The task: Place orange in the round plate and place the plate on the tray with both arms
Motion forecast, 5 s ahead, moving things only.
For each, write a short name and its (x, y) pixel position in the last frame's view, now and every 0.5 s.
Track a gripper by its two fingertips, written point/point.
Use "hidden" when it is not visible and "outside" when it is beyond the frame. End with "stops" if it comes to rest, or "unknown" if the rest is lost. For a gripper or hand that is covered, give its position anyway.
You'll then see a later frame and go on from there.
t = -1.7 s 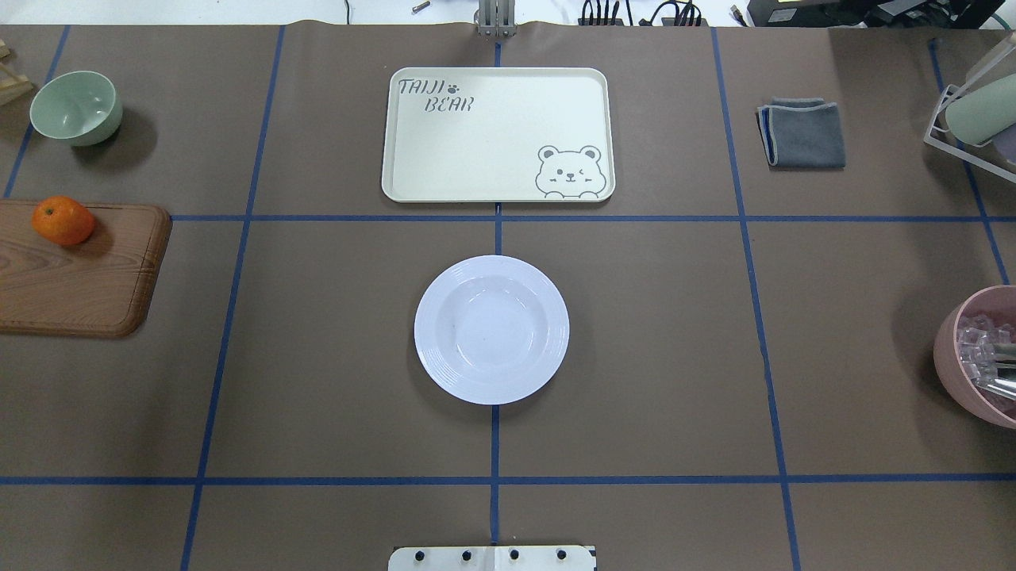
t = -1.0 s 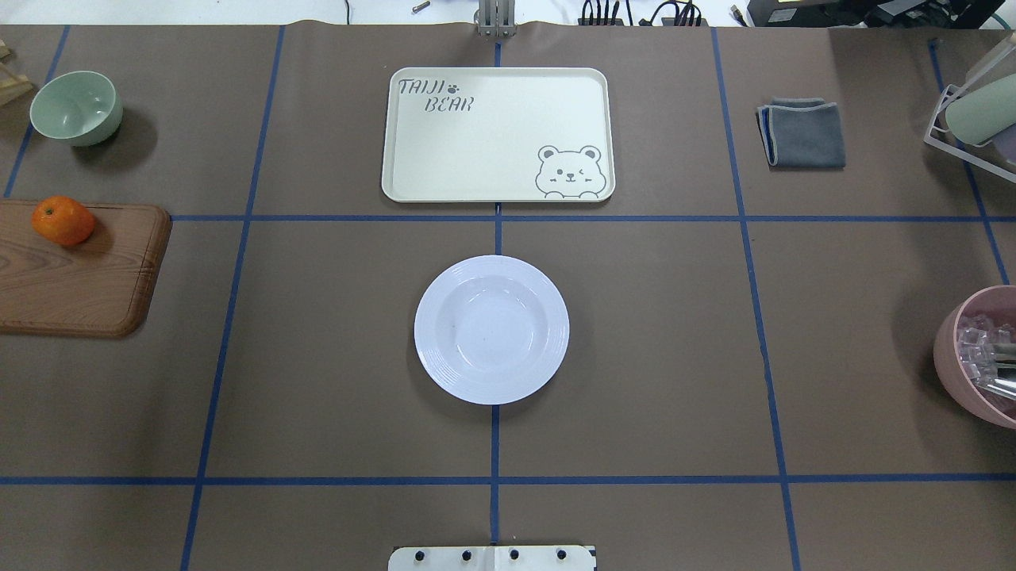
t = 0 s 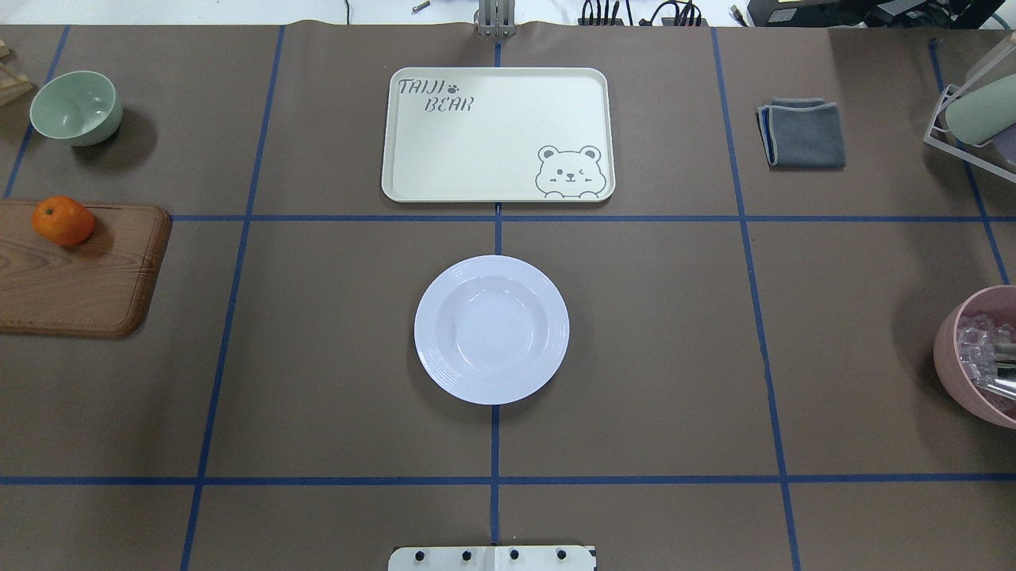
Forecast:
orange: (62, 220) (62, 220) (62, 220) (62, 220) (62, 220) (62, 220) (62, 220) (62, 216) (130, 168) (279, 220) (421, 282)
robot's left gripper: outside outside outside outside outside/(28, 223) outside/(30, 228) outside/(37, 236) outside/(38, 230) (54, 172)/(113, 172) (247, 220)/(305, 206) (390, 307)/(446, 289)

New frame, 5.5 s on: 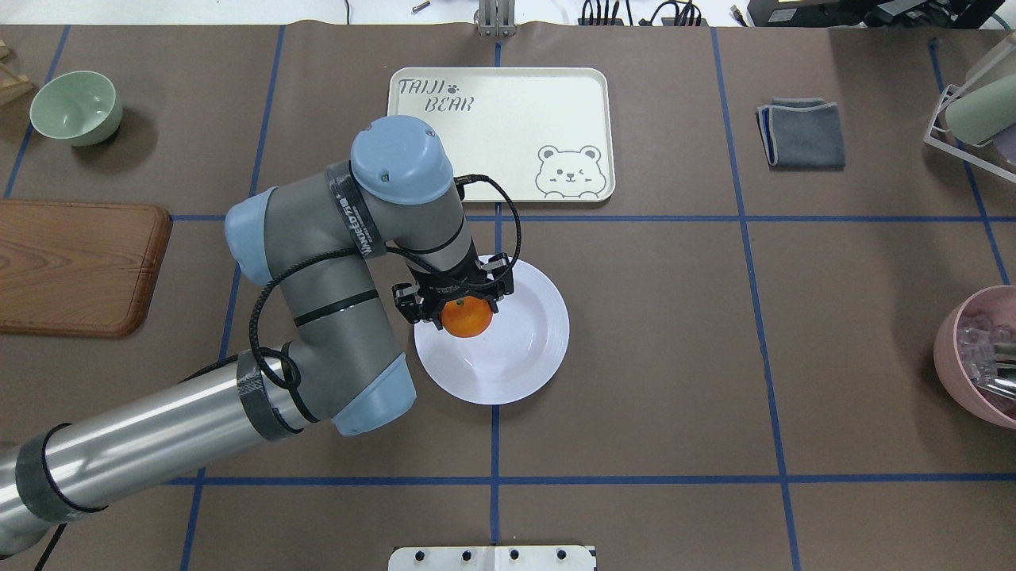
orange: (465, 312) (481, 324) (511, 328) (516, 331) (522, 333) stops
robot's left gripper: (430, 330)/(480, 314) (440, 340)/(488, 325) (436, 324)/(499, 304) (347, 231)/(414, 209) (211, 144)/(287, 134) (28, 62)/(115, 71) outside/(22, 34) outside outside stops
robot's right gripper: outside outside outside (1014, 161)/outside (893, 161)/(943, 170) (729, 179)/(776, 197) (599, 214)/(642, 237) (549, 243)/(585, 270) (538, 255)/(571, 284) (535, 273)/(568, 301) (526, 288)/(561, 316)

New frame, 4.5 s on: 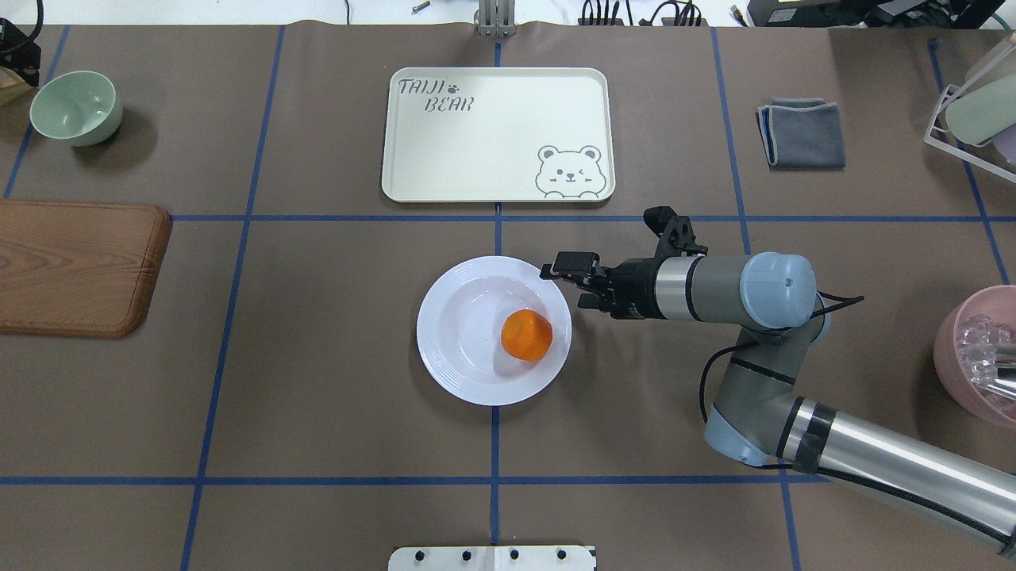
orange: (525, 335) (525, 335) (525, 335) (521, 334) (511, 331) (505, 330) (469, 302) (459, 287) (454, 287) (447, 290) (429, 294)
white round plate: (494, 330) (494, 330) (494, 330) (490, 329) (482, 328) (477, 328) (463, 319) (461, 318) (459, 317) stops
robot's right gripper: (535, 273)/(568, 301) (527, 288)/(561, 315) (513, 294)/(547, 322) (510, 294)/(543, 322) (512, 296)/(532, 313) (511, 296)/(527, 310) (511, 298)/(517, 303) (508, 296)/(513, 300) (506, 290)/(509, 292) (504, 285)/(505, 287) (501, 277)/(502, 279)

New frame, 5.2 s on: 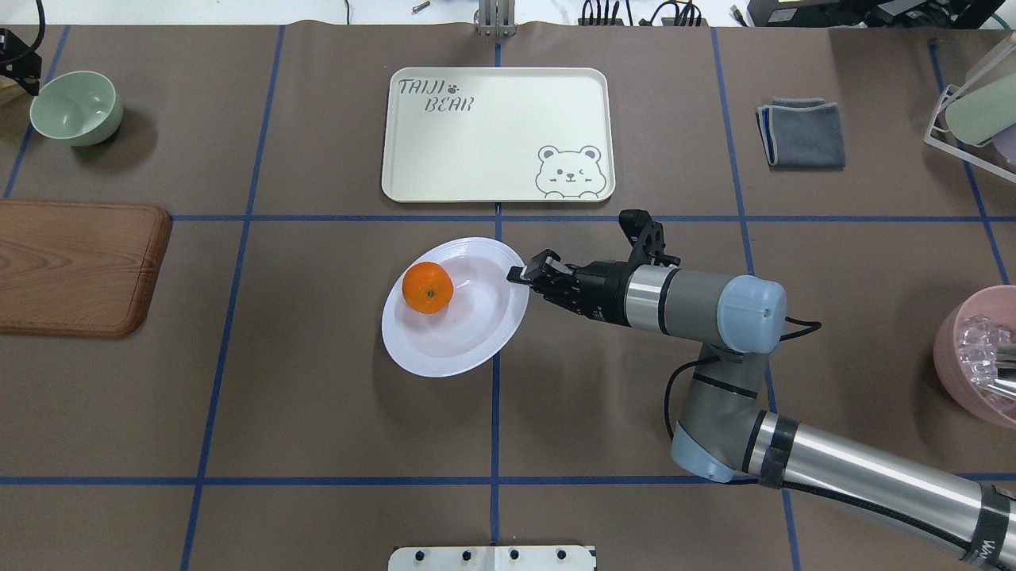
orange: (427, 287) (427, 253) (441, 191) (463, 120) (484, 94) (488, 98) (485, 107) (493, 129) (500, 147) stops
white round plate: (454, 308) (454, 279) (464, 218) (481, 146) (498, 117) (502, 121) (497, 131) (499, 136) stops
robot's right gripper: (501, 274)/(503, 276) (504, 253)/(505, 254) (518, 203)/(519, 206) (527, 140)/(528, 142) (547, 118)/(547, 121) (539, 123)/(540, 125) (536, 127)/(540, 139) (538, 119)/(566, 161) (621, 136)/(667, 163) (812, 120)/(861, 137) (991, 189)/outside

